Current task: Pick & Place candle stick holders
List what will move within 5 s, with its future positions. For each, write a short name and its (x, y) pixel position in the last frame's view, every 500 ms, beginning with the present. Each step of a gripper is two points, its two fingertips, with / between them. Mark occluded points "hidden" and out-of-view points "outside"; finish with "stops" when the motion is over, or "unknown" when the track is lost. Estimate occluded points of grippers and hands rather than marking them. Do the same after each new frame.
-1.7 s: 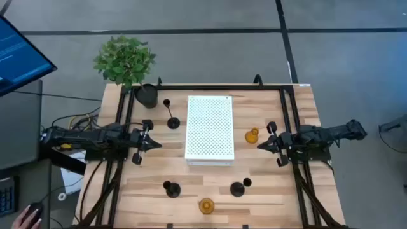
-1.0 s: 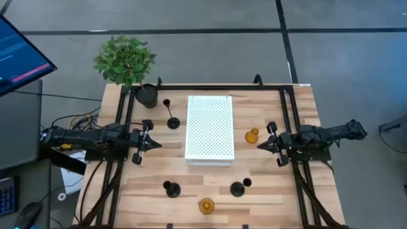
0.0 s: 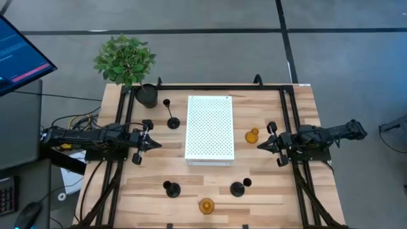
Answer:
robot's right gripper: (257, 147)/(257, 147) (257, 147)/(257, 147) (257, 147)/(257, 147) (257, 146)/(257, 146) (257, 146)/(257, 146) (258, 151)/(258, 151) (258, 156)/(258, 156) (257, 168)/(254, 163) (255, 176)/(251, 170) (242, 188)/(239, 183) (245, 193)/(242, 188)

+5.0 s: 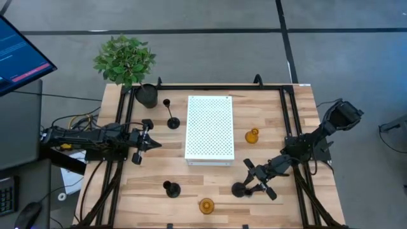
black candlestick holder: (240, 188) (241, 184) (242, 180) (242, 177) (236, 148) (229, 120) (223, 91) (223, 92) stops
robot's left gripper: (162, 145)/(162, 145) (162, 145)/(162, 145) (162, 145)/(162, 145) (162, 141)/(162, 141) (162, 138)/(162, 138) (163, 136)/(163, 137) (163, 136)/(163, 136) (163, 136)/(163, 136) (165, 137)/(165, 138) (165, 137)/(165, 138) (165, 131)/(165, 131)
robot's right gripper: (245, 193)/(242, 188) (242, 189)/(239, 185) (240, 187)/(240, 186) (244, 170)/(244, 170) (230, 131)/(230, 131) (217, 95)/(217, 95) (221, 90)/(221, 90) (220, 92)/(220, 92) (220, 96)/(220, 93) (238, 98)/(239, 92) (247, 113)/(247, 109)

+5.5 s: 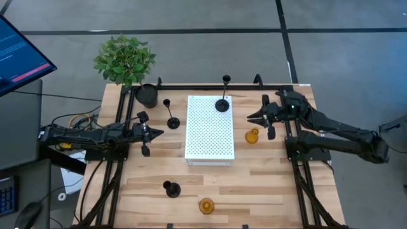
black candlestick holder: (171, 115) (171, 115) (171, 115) (171, 115) (171, 115) (171, 115) (171, 115) (171, 115) (171, 114) (170, 109) (178, 99)
robot's left gripper: (165, 131)/(165, 131) (165, 129)/(166, 131) (165, 120)/(168, 126) (164, 109)/(169, 116) (166, 108)/(171, 115) (168, 106)/(174, 113) (170, 106)/(176, 112) (172, 107)/(175, 111) (173, 109)/(174, 110) (170, 102)/(171, 103) (180, 92)/(181, 93)

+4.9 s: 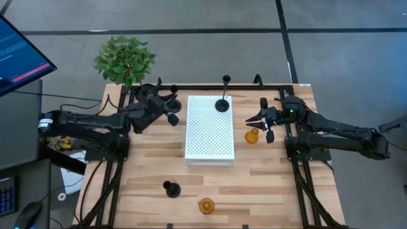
black candlestick holder: (174, 100) (192, 96) (198, 94) stops
robot's left gripper: (177, 93)/(177, 93) (194, 87)/(195, 88) (198, 85)/(199, 86) (198, 85)/(200, 87) (197, 84)/(200, 88) (194, 82)/(197, 88) (184, 104)/(184, 107) (175, 132)/(175, 133) (169, 162)/(169, 162) (162, 175)/(162, 176) (167, 177)/(166, 179)

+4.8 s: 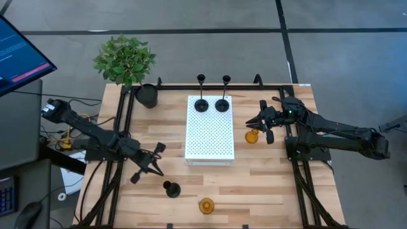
black candlestick holder: (172, 189) (172, 189) (172, 189) (172, 189) (171, 189) (173, 183) (181, 171) (200, 141) (212, 117) stops
robot's left gripper: (163, 176)/(163, 176) (173, 180)/(169, 185) (177, 183)/(172, 190) (175, 191)/(170, 197) (174, 193)/(172, 195) (178, 184)/(177, 185) (185, 170)/(185, 170) (205, 133)/(205, 133) (218, 111)/(218, 112) stops

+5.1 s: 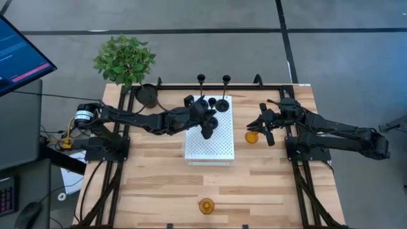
robot's left gripper: (215, 109)/(216, 110) (215, 108)/(216, 109) (214, 106)/(216, 110) (211, 110)/(214, 116) (199, 113)/(202, 120) (199, 135)/(199, 137) (199, 139)/(199, 140) (194, 148)/(194, 148) (184, 150)/(184, 150) stops
robot's right gripper: (247, 129)/(246, 127) (247, 129)/(246, 127) (247, 129)/(246, 127) (247, 130)/(247, 128) (247, 130)/(247, 128) (247, 130)/(247, 128) (247, 130)/(247, 127) (248, 129)/(248, 129) (254, 122)/(254, 122) (253, 122)/(253, 122) (251, 132)/(251, 132)

